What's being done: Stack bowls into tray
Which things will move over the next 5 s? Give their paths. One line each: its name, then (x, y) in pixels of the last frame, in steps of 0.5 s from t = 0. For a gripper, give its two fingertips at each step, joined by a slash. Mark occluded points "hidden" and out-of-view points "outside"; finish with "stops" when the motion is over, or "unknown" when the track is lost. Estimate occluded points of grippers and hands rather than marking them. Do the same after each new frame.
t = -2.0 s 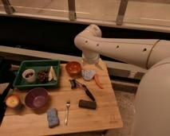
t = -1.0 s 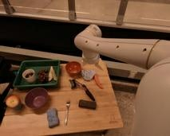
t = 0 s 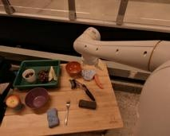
red-orange bowl: (74, 69) (74, 69) (74, 69) (74, 69) (74, 69) (74, 69) (74, 69) (74, 69) (71, 69) (68, 68) (72, 65)
robot's right gripper: (85, 66)/(104, 69) (83, 60)/(102, 64) (81, 57)/(98, 61) (81, 57)/(98, 61) (77, 59)/(92, 62) (74, 60)/(89, 63) (74, 62)/(89, 66) (73, 64)/(87, 67) (75, 66)/(82, 67) (77, 67)/(78, 67) (81, 63)/(82, 63)

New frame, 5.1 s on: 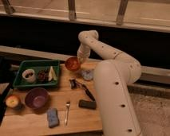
red-orange bowl: (73, 64) (71, 60) (61, 65) (57, 68) (54, 70) (41, 86) (33, 94) (33, 96) (34, 97) (37, 96) (37, 96)
robot's right gripper: (82, 62)/(83, 62) (81, 58)/(82, 58) (73, 62)/(75, 61) (69, 64)/(70, 64) (66, 66)/(67, 66) (53, 77)/(54, 77) (43, 84)/(44, 83) (41, 88)/(48, 83) (35, 92)/(48, 85) (36, 92)/(49, 85) (43, 97)/(58, 91)

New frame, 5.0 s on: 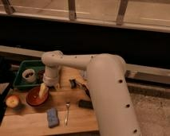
red-orange bowl: (37, 96) (37, 96) (37, 96) (36, 97) (35, 98) (35, 93) (37, 83) (41, 73) (42, 72) (44, 69) (45, 67)
purple bowl: (37, 98) (37, 98) (37, 98) (36, 99) (35, 100) (35, 94) (37, 84) (40, 74) (41, 73) (44, 71) (45, 69)
robot's right gripper: (43, 97)/(58, 91) (43, 100)/(58, 96) (40, 100)/(56, 96) (42, 102)/(52, 99) (46, 99)/(47, 98) (46, 94)/(47, 93) (50, 81)/(51, 81) (52, 72)/(53, 72) (53, 72)/(54, 72) (55, 69)/(56, 69) (58, 65)/(59, 65)

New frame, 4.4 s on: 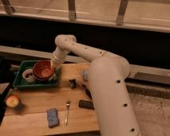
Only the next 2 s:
red-orange bowl: (44, 70) (45, 67) (46, 65) (47, 65) (48, 67)
purple bowl: (44, 71) (45, 69) (46, 67) (47, 67) (48, 68)
robot's right gripper: (55, 69)/(56, 69) (57, 66)/(58, 66) (56, 64)/(61, 64) (52, 64)/(61, 65) (52, 64)/(61, 65)

